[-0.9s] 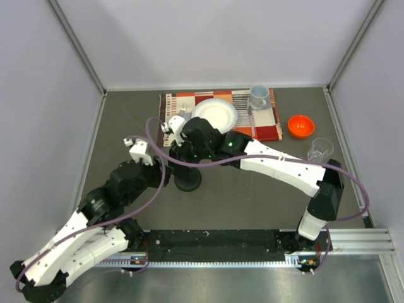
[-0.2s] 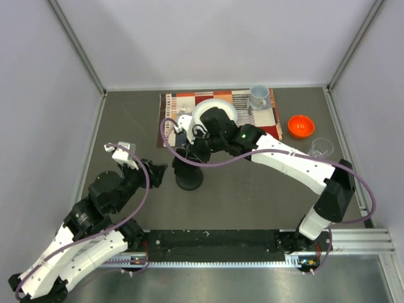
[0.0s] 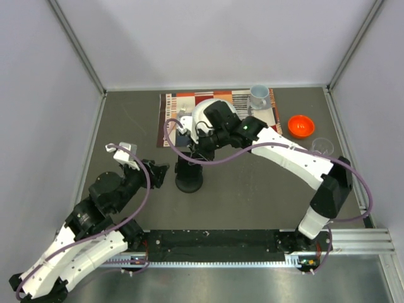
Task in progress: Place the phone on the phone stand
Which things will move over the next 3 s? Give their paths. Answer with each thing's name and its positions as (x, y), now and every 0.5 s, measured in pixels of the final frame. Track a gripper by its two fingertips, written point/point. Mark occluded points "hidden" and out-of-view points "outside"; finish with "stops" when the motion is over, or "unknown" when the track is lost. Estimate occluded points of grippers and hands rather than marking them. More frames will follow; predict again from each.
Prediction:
black phone: (189, 162) (200, 150) (205, 146) stops
black phone stand with round base: (189, 176) (200, 167) (205, 163) stops
robot's left gripper: (154, 161)/(168, 164) (156, 161)/(169, 165) (164, 161)/(176, 166) (167, 163)/(180, 168) (170, 163)/(182, 168) (174, 162)/(186, 168) (176, 161)/(188, 167)
robot's right gripper: (190, 162)/(190, 160) (198, 153)/(198, 152) (206, 145)/(207, 143) (206, 144)/(206, 143) (206, 146)/(206, 142) (209, 149)/(214, 132) (228, 139)/(245, 122)

